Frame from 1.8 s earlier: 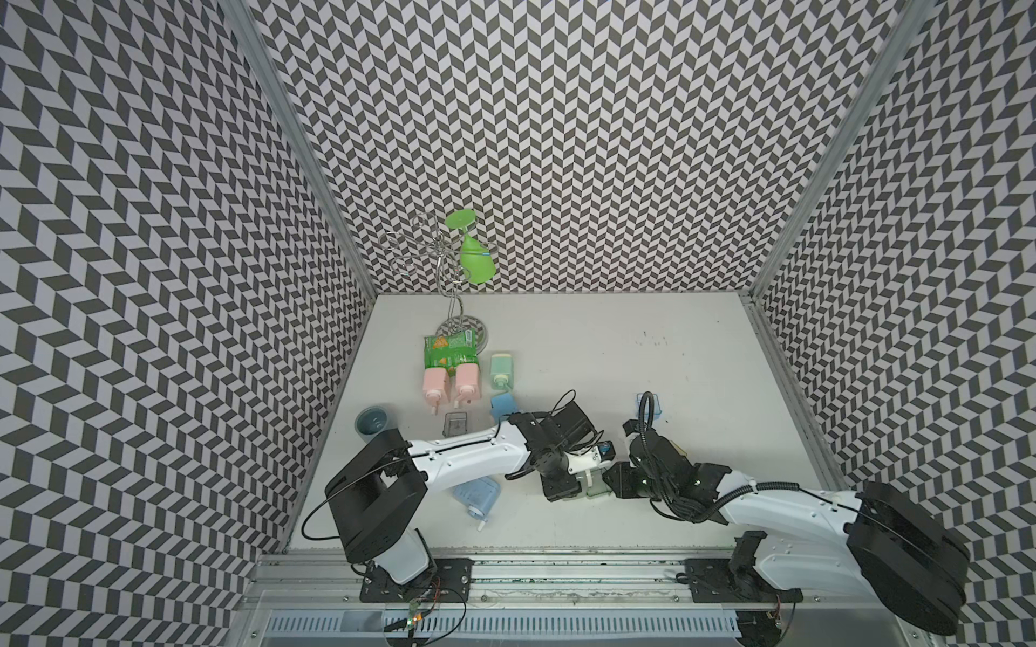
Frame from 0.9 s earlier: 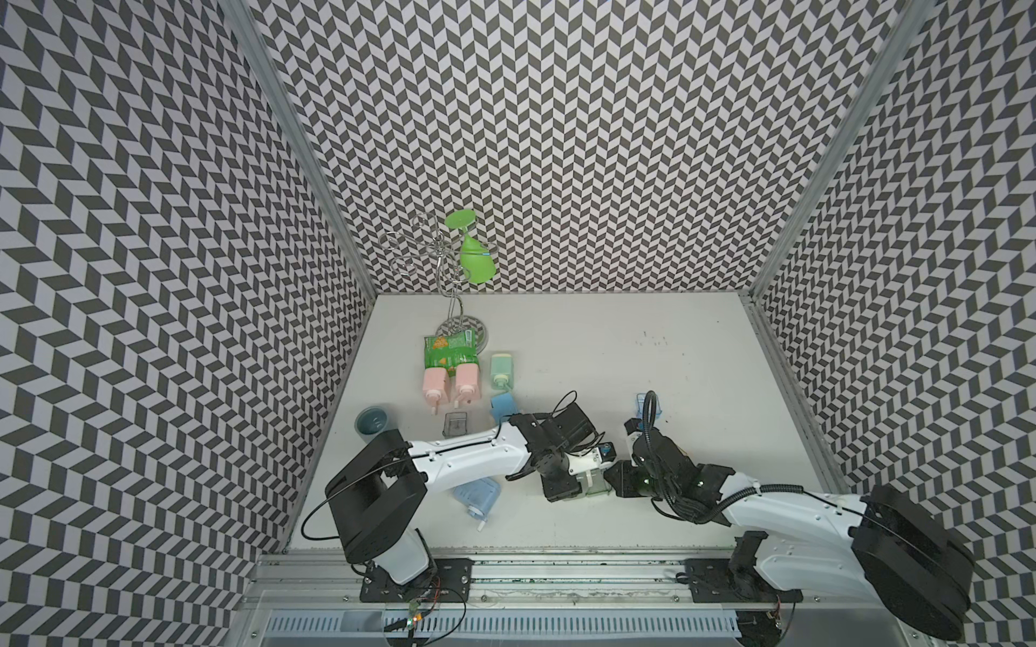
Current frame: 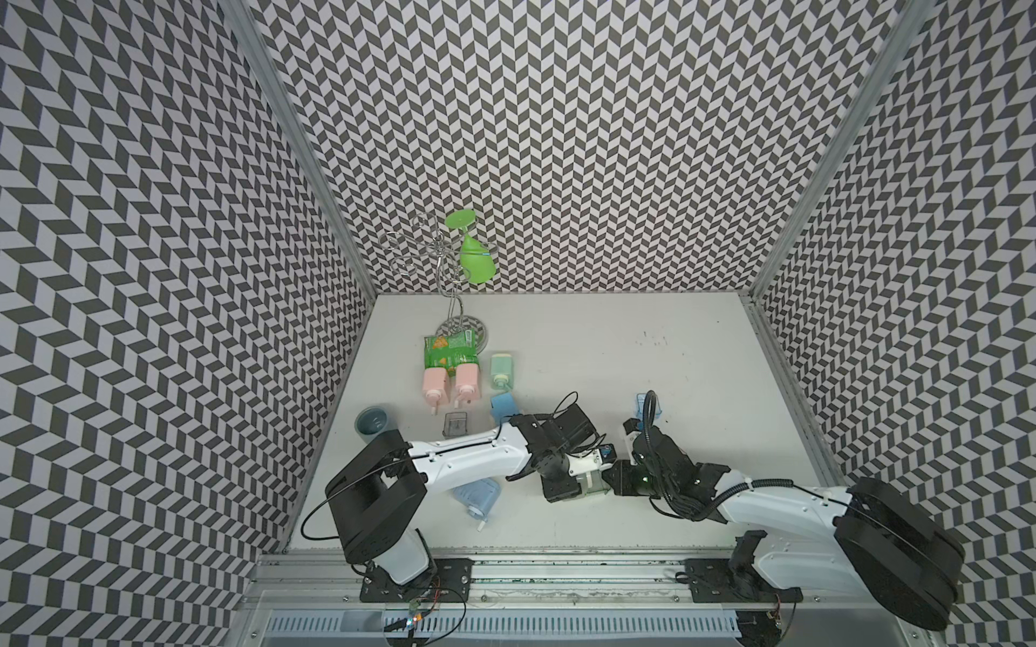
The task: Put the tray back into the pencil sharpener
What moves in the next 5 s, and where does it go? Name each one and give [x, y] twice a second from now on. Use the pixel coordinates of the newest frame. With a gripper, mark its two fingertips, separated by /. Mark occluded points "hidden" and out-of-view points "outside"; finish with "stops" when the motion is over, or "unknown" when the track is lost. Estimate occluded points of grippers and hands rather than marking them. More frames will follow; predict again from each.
gray-green pencil sharpener: [578, 479] [580, 479] [581, 479] [580, 479] [580, 479] hidden hidden hidden [546, 377] stops
left gripper: [578, 495]/[578, 464] [580, 495]/[580, 464] [580, 495]/[580, 464] [580, 495]/[580, 464] [580, 495]/[580, 464] [580, 488]/[576, 459] [581, 480]/[572, 453] [566, 432]/[548, 414] [559, 391]/[535, 381] [555, 383]/[529, 375] [554, 382]/[525, 374]
right gripper: [602, 479]/[602, 471] [596, 479]/[596, 472] [612, 472]/[612, 467] [598, 481]/[598, 475] [591, 489]/[593, 482] [602, 477]/[604, 470] [617, 460]/[619, 453] [636, 448]/[637, 442] stops

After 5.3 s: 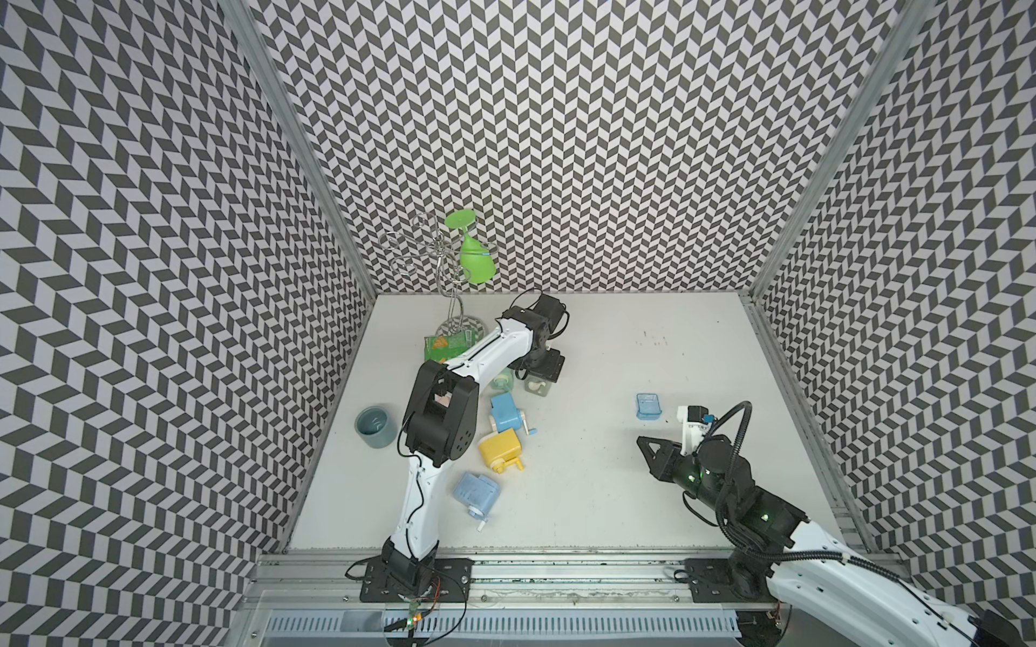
left gripper: [557, 380]/[523, 372] [531, 368]/[507, 367] [506, 356]/[492, 361] [488, 353]/[477, 361] [475, 355]/[462, 363] [462, 358]/[448, 366] stops
right gripper: [636, 442]/[638, 437] [621, 440]/[621, 433] [605, 438]/[604, 430] [575, 434]/[579, 425] [536, 431]/[549, 418] [497, 427]/[519, 412] [482, 428]/[507, 411] [485, 431]/[510, 414] [490, 432]/[515, 417] [523, 451]/[544, 435] [560, 469]/[580, 453]

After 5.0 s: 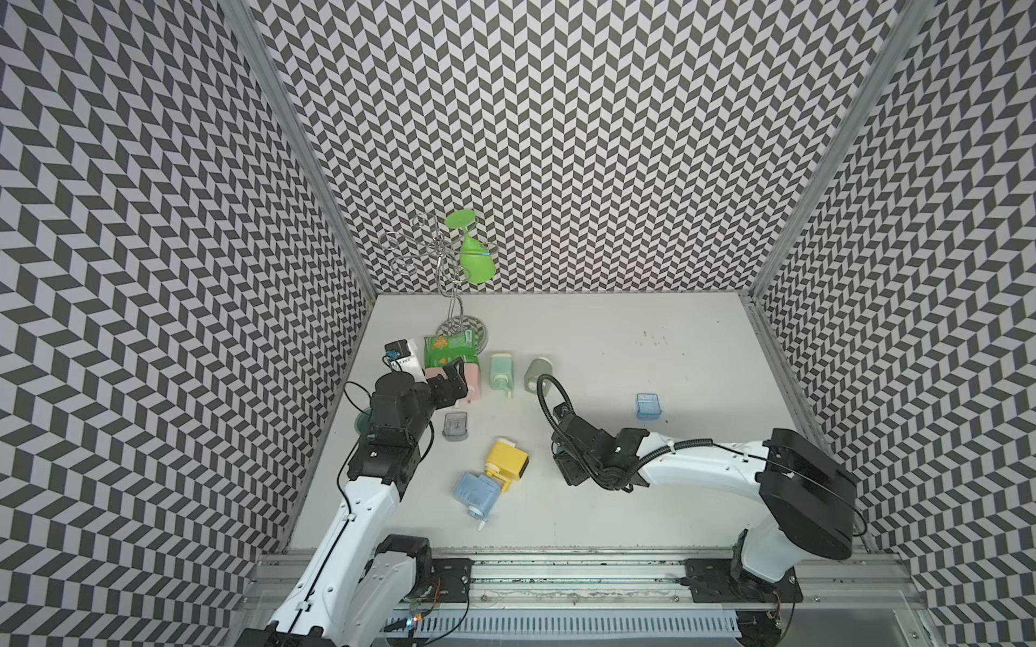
bright blue pencil sharpener: hidden [577, 458] [580, 461] [580, 461] [581, 461] [581, 461] [582, 462] [583, 463] [583, 463] [581, 432] [589, 417]
left gripper: [461, 357]/[447, 366] [496, 373]/[479, 381] [540, 411]/[522, 411] [553, 438]/[534, 430] [563, 452]/[550, 438] [572, 463]/[563, 443] [575, 463]/[567, 443] [576, 462]/[569, 444] [576, 461]/[571, 445] [573, 432]/[563, 417] [578, 417]/[569, 404]
right gripper: [560, 469]/[580, 453] [572, 465]/[589, 449] [610, 450]/[602, 433] [615, 453]/[606, 435] [621, 453]/[610, 435] [625, 453]/[613, 435] [625, 453]/[612, 436] [624, 455]/[611, 438] [623, 458]/[610, 440] [615, 464]/[605, 446] [603, 448]/[596, 435]

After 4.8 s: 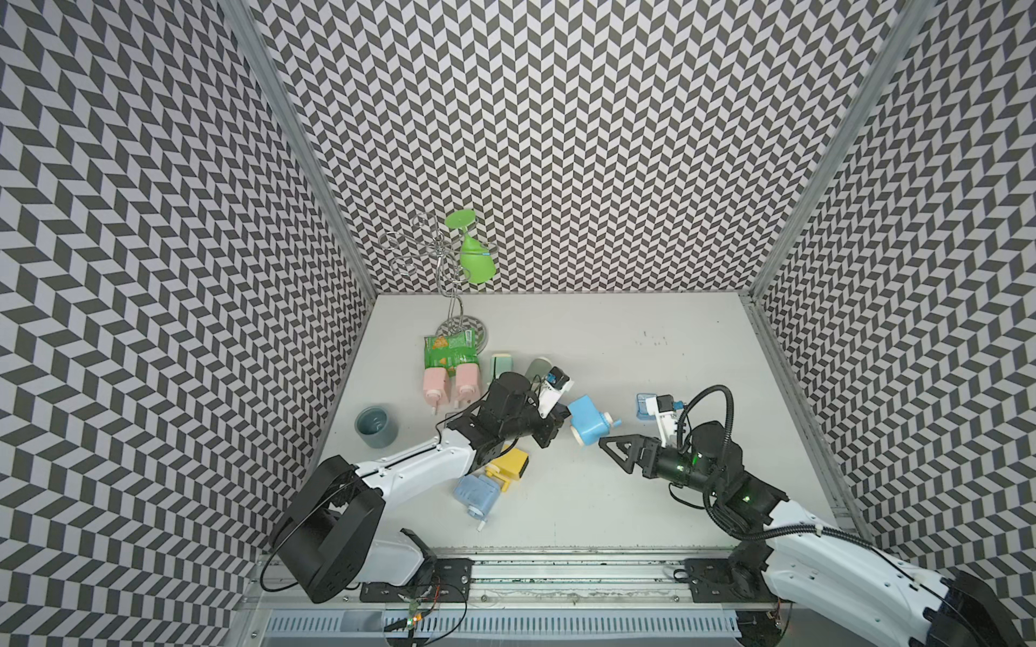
bright blue pencil sharpener: [588, 421] [592, 409] [592, 408] [595, 405] [591, 400] [565, 398] hidden hidden hidden [573, 448] [574, 448]
left gripper: [578, 421]/[568, 406] [578, 411]/[570, 400] [576, 409]/[568, 400] [569, 405]/[553, 397] [536, 392]/[507, 394] [475, 375]/[443, 379] [444, 370]/[411, 377] [436, 371]/[403, 379] [436, 371]/[404, 379] [438, 372]/[405, 380] [445, 373]/[413, 379]
right gripper: [609, 453]/[599, 440] [592, 438]/[589, 425] [588, 421]/[588, 408] [588, 416]/[589, 404] [585, 415]/[589, 402] [558, 423]/[573, 404] [555, 451]/[571, 431] [563, 463]/[573, 438] [567, 464]/[571, 435] [574, 464]/[572, 430] [613, 432]/[612, 404]

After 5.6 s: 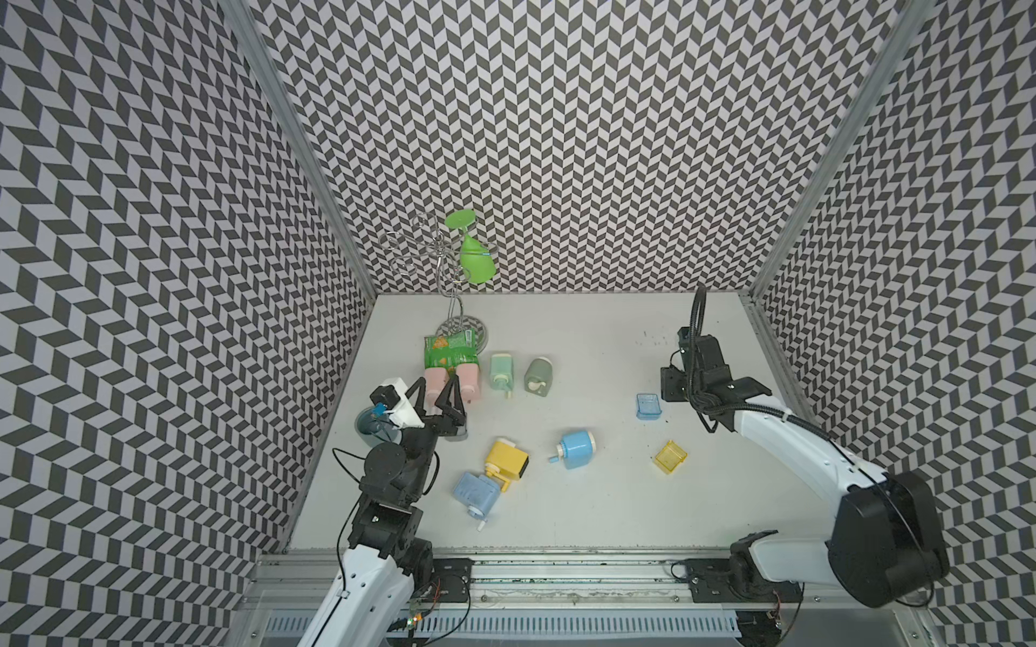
clear blue tray: [647, 406] [647, 406] [647, 406] [649, 392] [630, 404] [626, 423] [627, 433] stops
left gripper: [455, 374]/[422, 377] [468, 375]/[436, 377] [469, 375]/[437, 377] [469, 375]/[437, 377] [471, 375]/[438, 376] [472, 375]/[440, 375] [474, 376]/[443, 376] [484, 380]/[454, 379] [501, 392]/[475, 389] [522, 409]/[500, 406] [542, 426]/[526, 422]
right gripper: [662, 391]/[662, 370] [653, 396]/[653, 379] [651, 404]/[651, 389] [652, 394]/[652, 382] [633, 408]/[637, 399] [628, 427]/[634, 421] [625, 431]/[635, 428] [629, 412]/[630, 401] [636, 407]/[627, 390] [635, 421]/[630, 405] [635, 435]/[633, 420]

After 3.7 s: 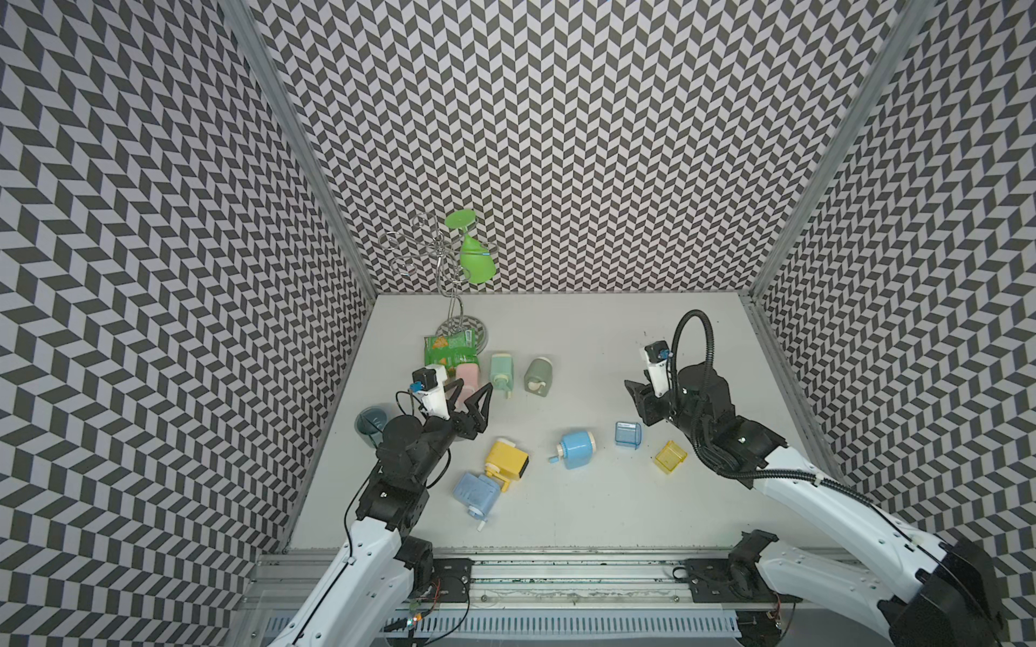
clear blue tray: [628, 433] [628, 433] [627, 433] [626, 433] [625, 435] [609, 448] [609, 450] [606, 450] [603, 450] [598, 450] [593, 448]
left gripper: [490, 383]/[461, 380] [511, 400]/[487, 397] [531, 417]/[512, 414] [552, 433]/[537, 430] [552, 433]/[537, 430] [552, 435]/[537, 432] [562, 448]/[549, 443] [566, 452]/[555, 445] stops
right gripper: [636, 400]/[625, 382] [636, 414]/[628, 397] [635, 428]/[631, 412] [635, 442]/[635, 427] [630, 443]/[630, 430] [612, 453]/[610, 440] [617, 451]/[615, 438] [613, 451]/[611, 438] [610, 451]/[609, 438] [606, 450]/[605, 437] [602, 450]/[600, 437]

